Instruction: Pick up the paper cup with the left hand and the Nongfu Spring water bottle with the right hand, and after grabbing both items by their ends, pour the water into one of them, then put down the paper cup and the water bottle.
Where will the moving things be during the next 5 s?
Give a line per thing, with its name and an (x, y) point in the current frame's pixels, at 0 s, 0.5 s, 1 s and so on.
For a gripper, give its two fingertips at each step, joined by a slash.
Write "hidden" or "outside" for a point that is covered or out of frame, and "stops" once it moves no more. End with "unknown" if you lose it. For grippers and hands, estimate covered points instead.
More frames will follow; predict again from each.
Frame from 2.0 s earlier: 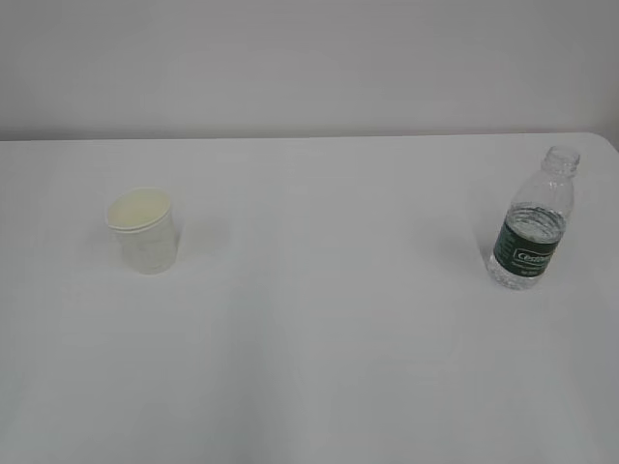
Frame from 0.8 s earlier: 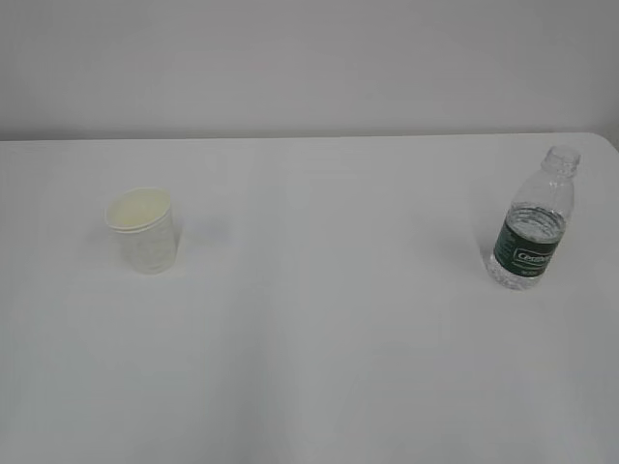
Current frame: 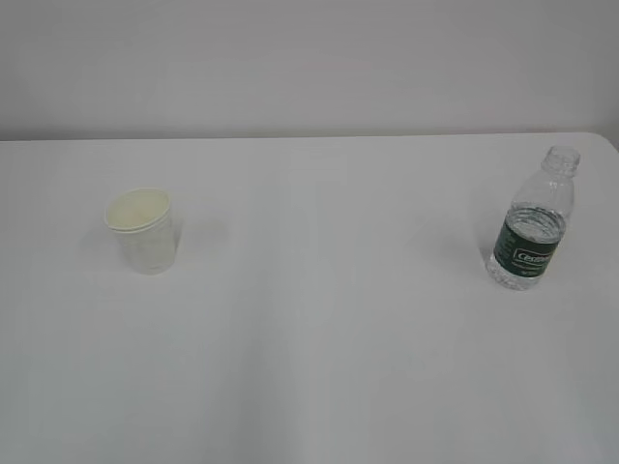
robot's left gripper: outside outside outside outside outside/(4, 39) (41, 66)/(95, 67) (89, 97)/(140, 99) (84, 162)/(133, 165) (88, 183)/(136, 187) (100, 205)/(143, 210) (77, 249)/(121, 257)
robot's right gripper: outside outside outside outside outside outside outside (593, 151)/outside (579, 205)/outside (559, 249)/outside (548, 281)/(607, 277)

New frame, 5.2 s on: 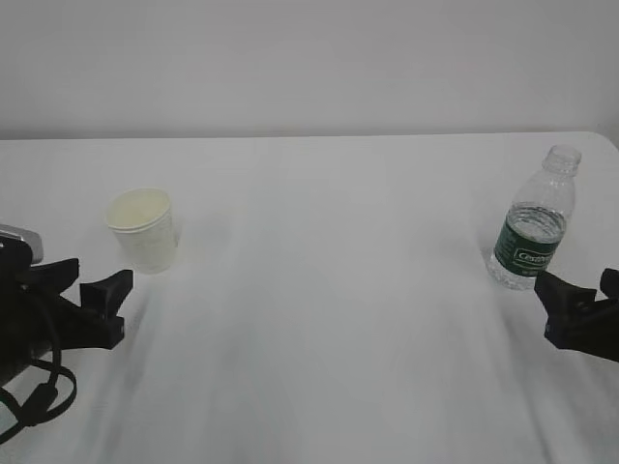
clear water bottle with green label: (533, 220) (533, 220) (532, 219) (529, 215) (529, 212) (529, 212) (533, 204) (538, 195) (575, 177) (595, 211) (603, 239)
robot's left gripper: (86, 267)/(129, 275) (98, 284)/(139, 294) (99, 284)/(139, 294) (99, 284)/(139, 294) (99, 284)/(139, 294) (99, 284)/(139, 294) (99, 284)/(139, 294) (99, 284)/(139, 294) (99, 284)/(139, 294) (104, 285)/(143, 295) (116, 287)/(154, 299)
robot's right gripper: (540, 282)/(598, 279) (519, 285)/(572, 282) (497, 266)/(546, 263) (491, 238)/(539, 237) (488, 221)/(536, 221) (488, 228)/(535, 227) (494, 228)/(529, 227) (497, 211)/(532, 208) (532, 193)/(572, 188) (563, 223)/(607, 217) (578, 230)/outside

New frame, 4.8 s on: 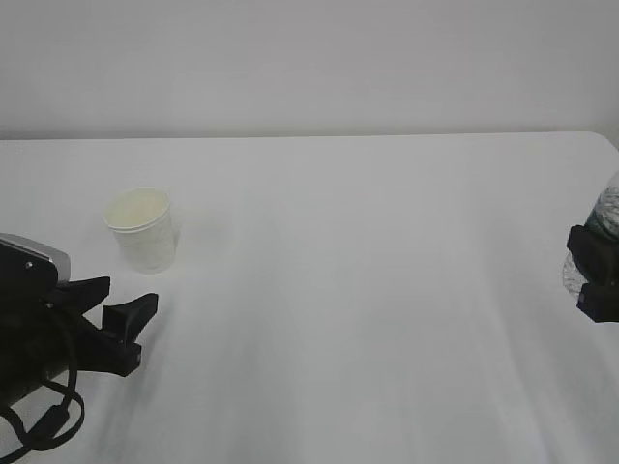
white paper cup: (143, 231) (143, 231) (143, 231) (145, 230) (150, 228) (149, 228) (147, 227) (152, 225) (179, 221) (216, 217) (277, 277)
robot's left gripper: (116, 287)/(153, 300) (107, 275)/(156, 287) (118, 245)/(173, 247) (126, 267)/(179, 268) (136, 245)/(186, 243) (146, 230)/(194, 226) (141, 229)/(188, 224) (147, 228)/(185, 225) (176, 222)/(211, 225) (227, 214)/(258, 228) (303, 276)/(321, 303)

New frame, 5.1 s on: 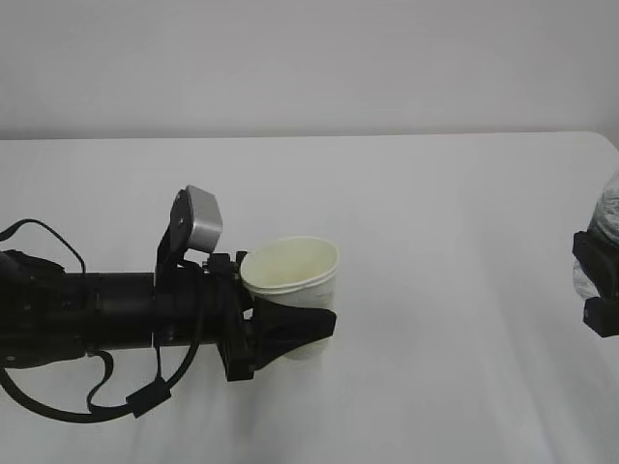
white paper cup: (292, 295) (357, 350) (393, 300) (438, 317) (461, 332) (475, 343) (479, 345) (479, 345) (480, 347) (484, 351) (491, 356)
clear water bottle with green label: (606, 241) (612, 251) (617, 290) (617, 230) (613, 216) (605, 236) (599, 251) (595, 252) (593, 247) (592, 254) (591, 260)
robot's left gripper: (317, 290)/(334, 320) (380, 346)/(397, 386) (419, 295)/(436, 337) (459, 313)/(478, 363) (479, 324)/(501, 376) (494, 340)/(518, 395) (496, 340)/(520, 395) (495, 339)/(520, 394) (495, 339)/(520, 394) (497, 343)/(522, 399) (507, 351)/(532, 409)
robot's right gripper: (577, 240)/outside (597, 229)/outside (617, 261)/outside (612, 259)/outside (614, 281)/outside (615, 288)/outside (614, 291)/outside (612, 289)/outside (613, 263)/outside stops

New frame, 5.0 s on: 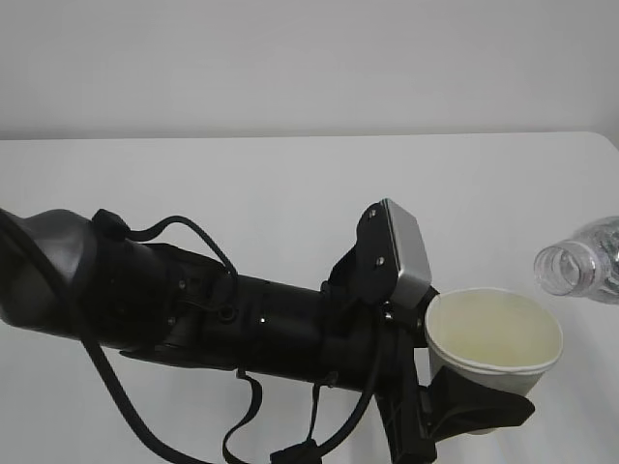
white paper cup: (491, 357) (491, 357) (491, 356) (491, 355) (491, 356) (491, 358) (496, 357) (517, 380) (521, 384) (521, 381) (516, 374)
clear water bottle with green label: (591, 261) (590, 254) (590, 246) (590, 247) (591, 249) (591, 255) (591, 261) (591, 257) (592, 248) stops
robot's left gripper: (507, 351)/(532, 409) (507, 351)/(532, 409) (507, 351)/(532, 409) (506, 349)/(532, 407) (506, 350)/(532, 408) (507, 352)/(532, 410) (513, 351)/(538, 410) (543, 382)/(568, 449) (543, 382)/(568, 449) (540, 371)/(569, 434) (532, 370)/(561, 431)
robot's right gripper: (612, 268)/outside (609, 267)/(617, 213) (608, 249)/(617, 194) (608, 249)/(617, 194) (613, 250)/outside (614, 252)/outside (617, 253)/outside (617, 252)/outside outside stops

